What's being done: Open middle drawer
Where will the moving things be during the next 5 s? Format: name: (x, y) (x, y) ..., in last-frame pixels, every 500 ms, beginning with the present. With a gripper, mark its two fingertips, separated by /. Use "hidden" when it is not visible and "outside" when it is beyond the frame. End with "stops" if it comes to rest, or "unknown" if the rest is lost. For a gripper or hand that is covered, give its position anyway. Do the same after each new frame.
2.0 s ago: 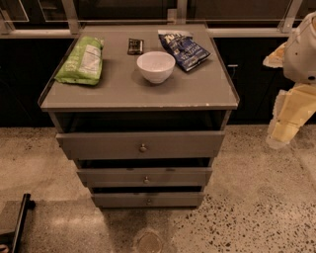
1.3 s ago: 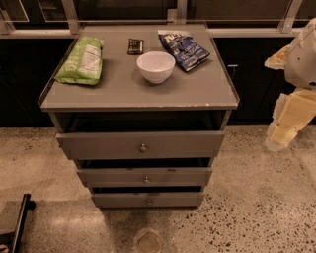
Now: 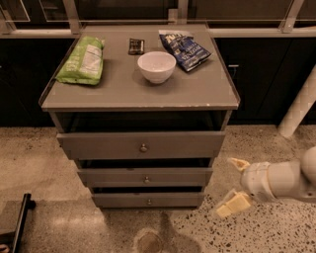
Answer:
robot gripper: (228, 160)/(217, 213) (220, 170)/(212, 201) (216, 178)/(212, 192) (214, 182)/(213, 186) (214, 184)/(212, 187) (213, 176)/(211, 179) (209, 179)/(207, 181) (206, 178)/(204, 181) (195, 177)/(193, 179) (184, 175)/(182, 178) (181, 170)/(179, 173)

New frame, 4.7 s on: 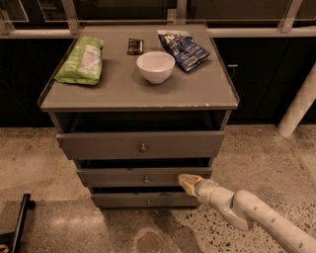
robot gripper: (181, 175)/(179, 177) (181, 168)/(179, 171) (180, 162)/(179, 164) (180, 157)/(178, 160) (176, 158)/(175, 161) (174, 159)/(172, 162) (174, 164)/(173, 167) (174, 167)/(173, 169) stops

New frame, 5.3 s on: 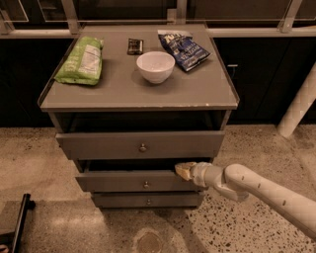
gray wooden drawer with knob: (145, 170) (145, 171) (145, 172) (145, 173) (144, 174) (144, 176) (144, 180) (144, 180) (144, 180) (144, 181) (144, 184)
robot gripper: (177, 165)/(175, 168) (174, 165)/(173, 168) (172, 166)/(171, 169) (170, 167)/(169, 170) (170, 168)/(169, 171) (169, 170)/(169, 173) (168, 174)/(168, 177) (170, 174)/(169, 177) (174, 174)/(173, 177) (174, 176)/(174, 179) (167, 182)/(168, 185)

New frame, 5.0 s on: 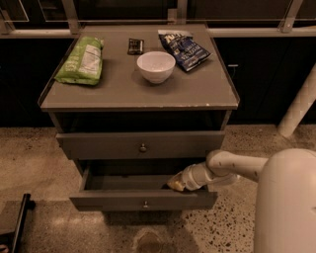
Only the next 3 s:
gray wooden drawer with knob: (144, 184) (143, 191) (143, 195) (143, 197) stops
robot gripper: (167, 182)/(168, 185) (163, 193)/(163, 196) (161, 199)/(162, 202) (162, 203)/(162, 205) (164, 201)/(164, 204) (166, 197)/(165, 200) (165, 198)/(164, 201)

